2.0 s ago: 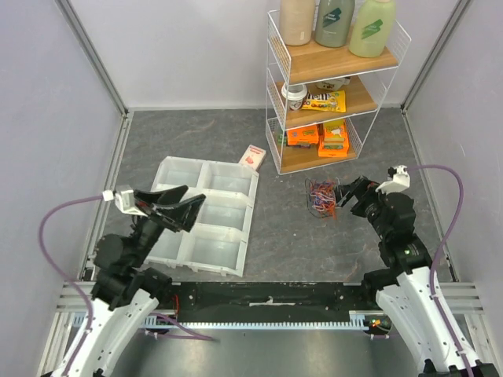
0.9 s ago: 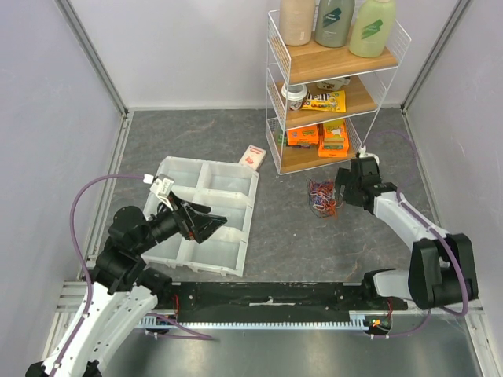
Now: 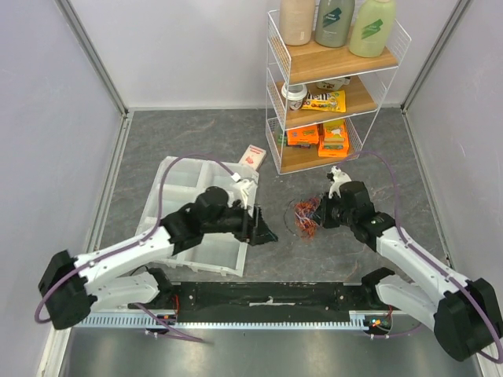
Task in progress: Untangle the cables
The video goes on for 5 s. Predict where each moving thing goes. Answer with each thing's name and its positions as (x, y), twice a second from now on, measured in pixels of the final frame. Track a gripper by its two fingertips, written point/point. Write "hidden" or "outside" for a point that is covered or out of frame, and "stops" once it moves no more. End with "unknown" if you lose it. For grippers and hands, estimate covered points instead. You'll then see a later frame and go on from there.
tangled multicoloured cable bundle: (307, 217) (307, 219) (306, 220) (306, 224) (310, 230) (334, 223) (336, 225) stops
black cable: (296, 216) (297, 220) (296, 221) (299, 221) (299, 212) (275, 167) (257, 170) (240, 173) (238, 177) (236, 181) (234, 183)
orange cable: (307, 221) (307, 223) (306, 223) (307, 228) (311, 234) (328, 229) (333, 230) (337, 232) stops
orange cable: (306, 215) (306, 218) (305, 218) (306, 223) (311, 230) (335, 220) (336, 223) stops
white cable: (307, 217) (307, 220) (307, 221) (305, 226) (308, 232) (334, 227) stops
robot's left gripper: (264, 231)/(277, 237) (275, 215)/(291, 220) (286, 215)/(288, 215) (300, 214)/(300, 214) (307, 207)/(307, 207) (265, 139)/(265, 139) (271, 149)/(271, 149) (225, 140)/(225, 140) (222, 159)/(222, 159) (215, 165)/(215, 165) (211, 167)/(211, 167)
robot's right gripper: (311, 217)/(312, 217) (313, 219)/(323, 219) (310, 219)/(320, 219) (302, 214)/(321, 212) (312, 218)/(331, 223) (347, 211)/(367, 221) (318, 194)/(341, 194) (318, 205)/(341, 205) (318, 206)/(341, 205) (317, 209)/(342, 210) (317, 211)/(342, 213)

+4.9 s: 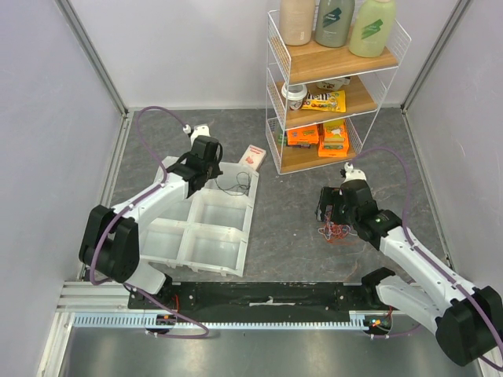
tangled multicoloured cable bundle: (337, 226) (337, 226) (337, 226) (332, 228) (326, 231) (319, 234) (323, 234) (322, 234) (320, 235) (328, 232) (337, 229)
orange cable: (337, 232) (337, 232) (337, 232) (330, 234) (322, 236) (314, 240) (318, 240) (318, 240) (317, 240) (288, 215) (254, 185)
orange cable: (336, 225) (336, 225) (336, 225) (330, 228) (324, 230) (317, 234) (321, 233) (321, 232) (320, 235) (327, 233) (335, 231)
white cable: (337, 229) (337, 229) (337, 229) (332, 231) (327, 233) (321, 236) (326, 235) (325, 236) (322, 236) (329, 234) (338, 232)
robot's left gripper: (213, 168)/(213, 168) (215, 155)/(215, 155) (218, 161)/(218, 161) (210, 171)/(229, 167) (255, 196)/(272, 200) (285, 229)/(299, 234) (305, 235)/(318, 245) (313, 238)/(315, 240) (309, 238)/(309, 238) (264, 194)/(264, 194) (248, 168)/(248, 168)
robot's right gripper: (317, 211)/(342, 212) (317, 212)/(341, 214) (317, 211)/(342, 213) (327, 208)/(352, 215) (320, 220)/(333, 222) (307, 227)/(314, 227) (322, 215)/(342, 219) (320, 218)/(339, 222) (306, 234)/(324, 236) (334, 220)/(353, 227) (328, 218)/(347, 224)

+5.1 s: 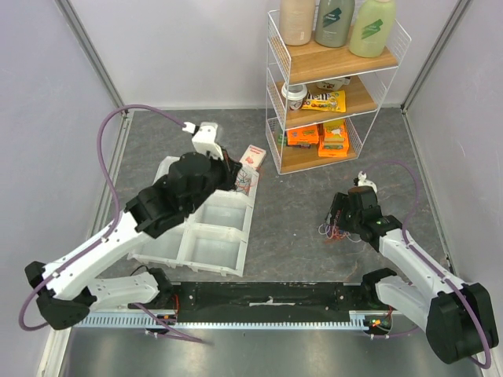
tangled multicoloured cable bundle: (337, 229) (336, 229) (334, 229) (309, 229) (309, 229) (308, 229) (307, 229) (307, 230) (307, 233) stops
orange cable: (243, 180) (236, 205) (229, 212) (228, 211) (228, 211) (228, 211) (228, 211) (228, 211) (228, 211) (228, 211) hidden
orange cable: (336, 231) (335, 231) (331, 230) (305, 227) (304, 228) (304, 227) (305, 226) (302, 224) (294, 228) (283, 240) (284, 239)
white cable: (339, 232) (338, 232) (335, 231) (310, 233) (311, 234) (309, 233) (307, 232) (308, 232) (310, 234) (311, 238) (311, 238)
robot's left gripper: (240, 164)/(240, 164) (226, 184)/(226, 184) (209, 202)/(229, 193) (257, 213)/(271, 214) (289, 234)/(302, 240) (287, 217)/(300, 219) (296, 220)/(296, 220) (290, 204)/(290, 204) (258, 182)/(258, 182) (276, 187)/(284, 197) (271, 235)/(283, 242)
robot's right gripper: (327, 218)/(346, 223) (325, 218)/(344, 223) (322, 219)/(341, 223) (301, 231)/(312, 230) (315, 217)/(331, 219) (311, 229)/(320, 231) (313, 230)/(318, 231) (322, 228)/(326, 229) (340, 224)/(343, 225) (312, 219)/(330, 219) (306, 225)/(322, 224)

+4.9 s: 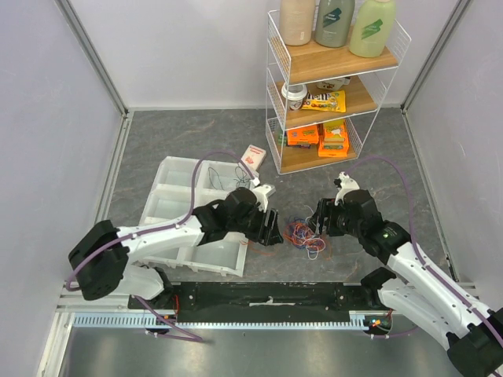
tangled multicoloured cable bundle: (307, 235) (307, 236) (301, 241) (295, 242) (294, 241) (294, 235) (301, 234) stops
orange cable: (284, 240) (285, 239) (295, 231) (284, 225) (280, 220) (273, 201) (271, 164) (228, 143) (245, 202) (238, 168) (232, 156)
white cable: (311, 238) (311, 240) (300, 247) (299, 245) (301, 243) stops
robot's left gripper: (269, 234)/(282, 240) (282, 242)/(282, 242) (285, 217)/(285, 217) (265, 174)/(265, 174) (304, 176)/(304, 176) (308, 168)/(308, 168) (272, 123)/(272, 123) (237, 83)/(237, 83) (238, 127)/(238, 127) (240, 122)/(240, 122) (228, 104)/(228, 104)
robot's right gripper: (306, 224)/(323, 223) (299, 232)/(313, 230) (305, 234)/(309, 234) (324, 215)/(340, 219) (295, 213)/(307, 199) (277, 215)/(280, 213) (322, 222)/(328, 224) (305, 201)/(326, 199) (295, 218)/(314, 213) stops

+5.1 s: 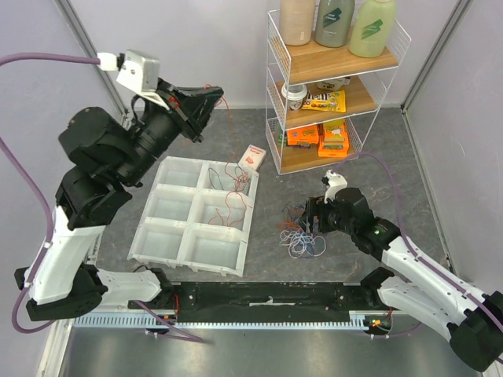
orange cable: (230, 153) (221, 177) (232, 205) (234, 209) (236, 213) (238, 214) (240, 214) (239, 213) (232, 210) stops
robot's left gripper: (222, 88)/(222, 88) (215, 113)/(215, 113) (217, 174)/(217, 174) (223, 203)/(223, 203) (224, 216)/(224, 216) (223, 213)/(244, 211) (257, 221)/(269, 227) (230, 209)/(230, 209) (205, 219)/(211, 218) (213, 208)/(232, 206) (216, 199)/(233, 199)
robot's right gripper: (297, 221)/(316, 216) (297, 223)/(316, 218) (298, 223)/(317, 218) (297, 225)/(316, 221) (297, 230)/(316, 225) stops

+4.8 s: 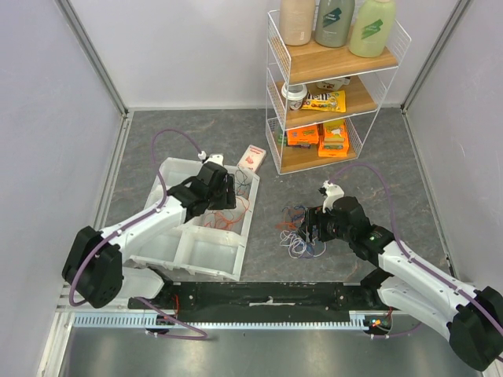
tangled multicoloured cable bundle: (303, 232) (303, 232) (303, 232) (303, 232) (303, 232) (303, 232) (304, 232) (305, 232) (309, 232) (328, 224) (338, 220)
white cable: (302, 241) (302, 241) (302, 241) (302, 241) (302, 241) (302, 242) (303, 242) (304, 241) (299, 230) (248, 188) (178, 179)
robot's left gripper: (216, 201)/(234, 201) (224, 198)/(229, 198) (217, 208)/(217, 208) (210, 220)/(210, 220) (214, 204)/(234, 202) (280, 234)/(295, 242) (303, 242)/(310, 246) (308, 239)/(308, 239) (303, 216)/(303, 216) (199, 150)/(199, 150) (165, 143)/(165, 143)
robot's right gripper: (297, 231)/(315, 226) (296, 232)/(315, 227) (296, 232)/(315, 227) (296, 232)/(315, 226) (305, 232)/(324, 229) (308, 233)/(317, 233) (309, 239)/(317, 239) (298, 241)/(309, 240) (299, 235)/(307, 236) (321, 219)/(337, 226) (338, 215)/(359, 227)

